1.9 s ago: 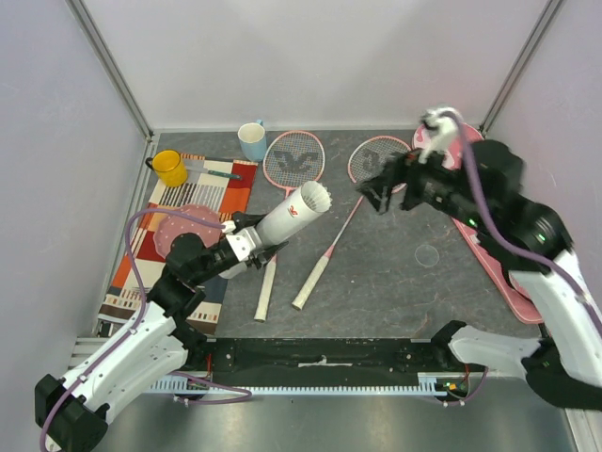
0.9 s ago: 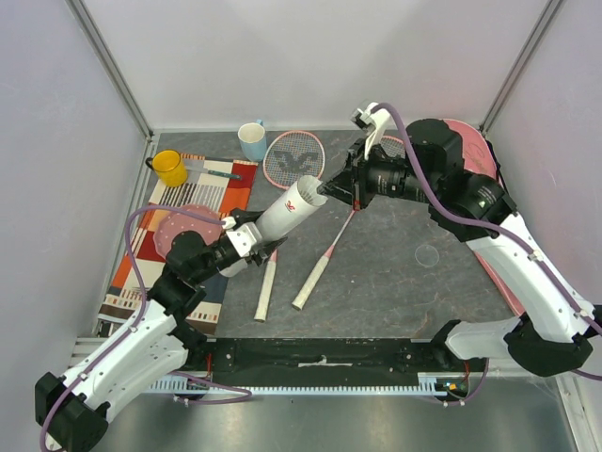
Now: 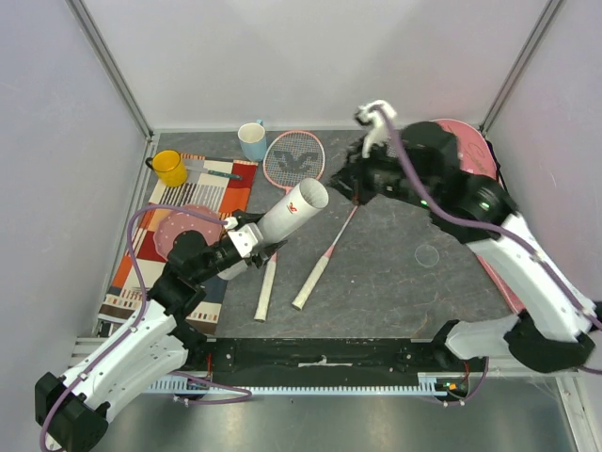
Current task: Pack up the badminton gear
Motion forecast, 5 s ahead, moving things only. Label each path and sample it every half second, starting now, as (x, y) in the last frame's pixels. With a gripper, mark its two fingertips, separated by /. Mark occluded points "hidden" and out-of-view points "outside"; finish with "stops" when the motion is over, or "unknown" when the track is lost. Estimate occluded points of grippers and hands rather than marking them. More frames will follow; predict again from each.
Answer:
clear round tube lid: (427, 255) (427, 255) (427, 255) (426, 254) (413, 233) (366, 174) (332, 193) (326, 199) (324, 202) (323, 205) (321, 207)
robot's left gripper: (272, 215)/(287, 239) (271, 214)/(286, 238) (271, 213)/(286, 238) (271, 213)/(286, 237) (272, 214)/(287, 238) (274, 215)/(288, 240) (277, 218)/(290, 243) (277, 219)/(290, 244) (277, 221)/(290, 246) (277, 222)/(289, 247) (275, 228)/(286, 253)
robot's right gripper: (326, 179)/(327, 178) (396, 201)/(431, 205) (410, 244)/(424, 248) (412, 251)/(419, 253) (401, 227)/(401, 227) (367, 174)/(367, 174) (335, 191)/(335, 191) (326, 200)/(326, 200) (321, 204)/(321, 204) (314, 207)/(314, 207) (312, 217)/(312, 217)

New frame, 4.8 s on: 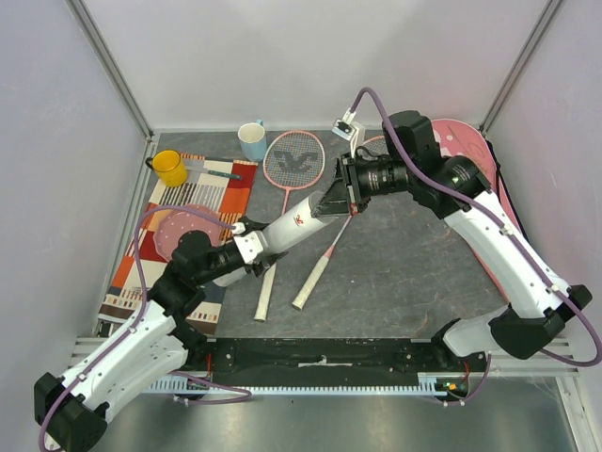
white shuttlecock tube: (277, 237) (277, 237) (277, 234) (276, 232) (275, 233) (273, 236) (273, 233) (274, 231) (274, 233) (275, 232) (285, 206)
clear round tube lid: (322, 206) (320, 208) (318, 206) (317, 204) (314, 206) (309, 208) (306, 207) (306, 206) (308, 208) (308, 208) (308, 158)
robot's left gripper: (275, 226)/(287, 250) (274, 229)/(286, 254) (274, 220)/(287, 245) (274, 219)/(287, 245) (275, 222)/(287, 247) (273, 226)/(285, 250) (273, 220)/(286, 245) (274, 218)/(287, 243) (274, 221)/(287, 246) (275, 218)/(288, 244) (284, 204)/(297, 229)
robot's right gripper: (313, 213)/(313, 213) (308, 219)/(311, 218) (324, 199)/(335, 193) (315, 197)/(315, 197) (304, 201)/(304, 201) (303, 214)/(303, 214) (301, 193)/(301, 193) (312, 192)/(312, 192) (306, 205)/(306, 205) (324, 163)/(324, 163) (370, 174)/(375, 173)

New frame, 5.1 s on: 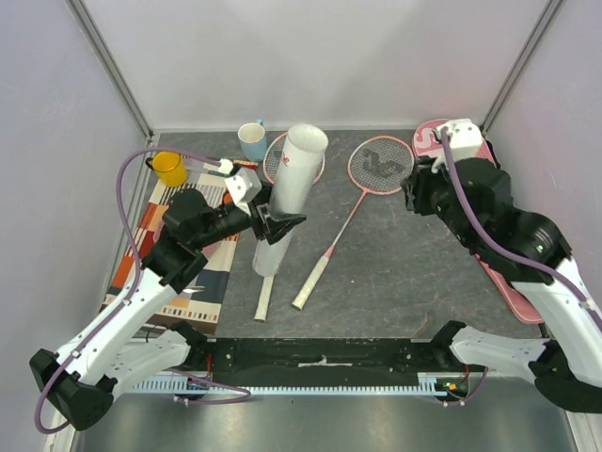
white shuttlecock tube: (289, 196) (263, 188) (256, 216) (249, 244) (252, 248) (256, 251) stops
clear round tube lid: (308, 137) (277, 106) (271, 142) (265, 179) (269, 184) (273, 187) stops
pink racket bag: (478, 209) (478, 209) (478, 209) (478, 209) (478, 209) (478, 209) (478, 209) (478, 209) (478, 209) (476, 209) (460, 205)
robot's left gripper: (292, 191)/(306, 215) (263, 179)/(283, 186) (248, 225)/(267, 224) (248, 238)/(267, 236) (247, 242)/(271, 240) (245, 234)/(271, 233) (247, 184)/(272, 186) (270, 202)/(288, 205) (290, 215)/(305, 219) (290, 217)/(306, 220) (297, 215)/(312, 219)
robot's right gripper: (401, 180)/(417, 178) (359, 225)/(376, 218) (352, 228)/(368, 221) (354, 229)/(370, 221) (354, 229)/(370, 222) (351, 230)/(367, 223) (375, 210)/(405, 215) (471, 200)/(492, 215) (494, 211)/(510, 221) (496, 215)/(496, 215) (483, 176)/(483, 176)

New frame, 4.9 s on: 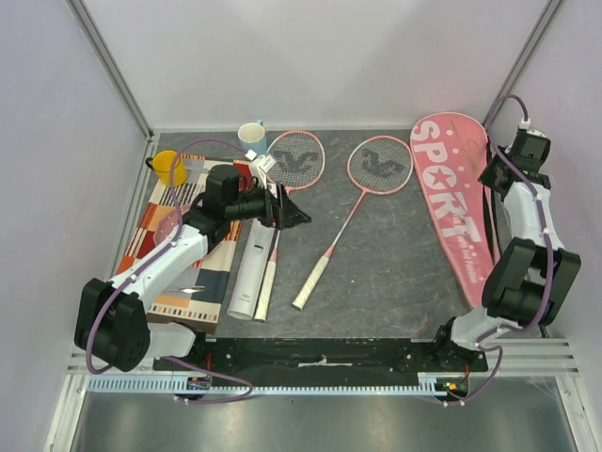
pink badminton racket: (356, 205) (351, 204) (347, 203) stops
pink racket bag: (462, 205) (444, 203) (426, 202) (408, 200) (410, 207) (410, 212) (414, 211) (418, 210) stops
robot's left gripper: (296, 214)/(310, 219) (347, 220)/(362, 224) (378, 209)/(400, 228) (368, 210)/(389, 226) (390, 223)/(390, 223) (399, 230)/(399, 230) (397, 226)/(397, 226) (400, 223)/(400, 223) (404, 226)/(404, 226) (405, 228)/(405, 228) (408, 232)/(408, 232)
robot's right gripper: (484, 179)/(484, 179) (433, 164)/(433, 164) (420, 177)/(420, 177) (423, 181)/(423, 181) (408, 205)/(420, 215) (413, 243)/(417, 250) (426, 229)/(440, 245) (405, 259)/(411, 274) (404, 253)/(406, 261) (399, 256)/(400, 263) (398, 253)/(399, 258)

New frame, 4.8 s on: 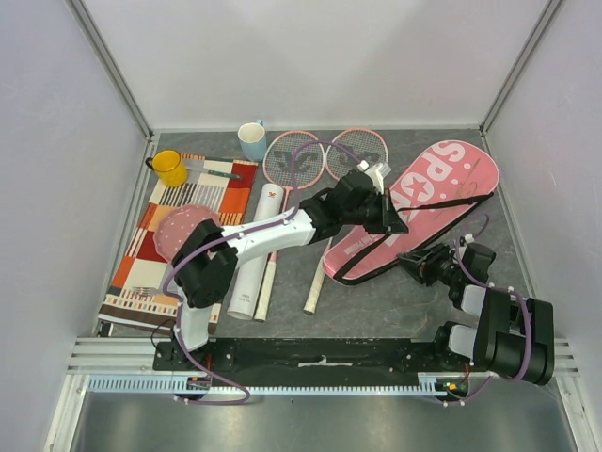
robot's left gripper: (407, 230)/(407, 230) (408, 238)/(408, 238) (410, 240)/(410, 240) (411, 244)/(411, 244) (411, 244)/(411, 244) (412, 245)/(412, 245) (414, 246)/(414, 246) (414, 251)/(414, 251) stops
robot's right gripper: (398, 255)/(399, 261) (398, 252)/(399, 258) (397, 259)/(398, 265) (399, 250)/(402, 259) (396, 258)/(398, 265) (391, 264)/(392, 271) (389, 264)/(390, 270) (389, 258)/(390, 263) (393, 253)/(393, 259) (397, 260)/(399, 266) (402, 258)/(405, 264)

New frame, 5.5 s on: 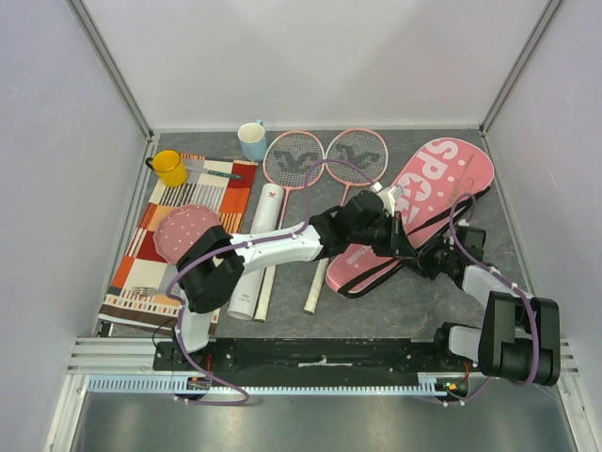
pink racket bag: (418, 213) (417, 212) (414, 211) (414, 211) (414, 211) (417, 209) (413, 213) (407, 219) (407, 221) (407, 225) (406, 229)
robot's left gripper: (417, 256)/(417, 256) (418, 255)/(418, 255) (393, 249)/(400, 250) (378, 236)/(391, 242) (383, 245)/(394, 268) (380, 240)/(385, 248) (390, 240)/(390, 240) (374, 232)/(374, 232) (379, 243)/(379, 243) (382, 250)/(382, 250) (381, 230)/(406, 243)
robot's right gripper: (400, 257)/(402, 262) (398, 260)/(398, 260) (402, 248)/(402, 248) (403, 247)/(403, 247) (403, 242)/(403, 242) (402, 239)/(402, 239) (420, 200)/(443, 213) (434, 202)/(461, 219) (422, 206)/(432, 227) (419, 206)/(419, 207) (408, 201)/(408, 201)

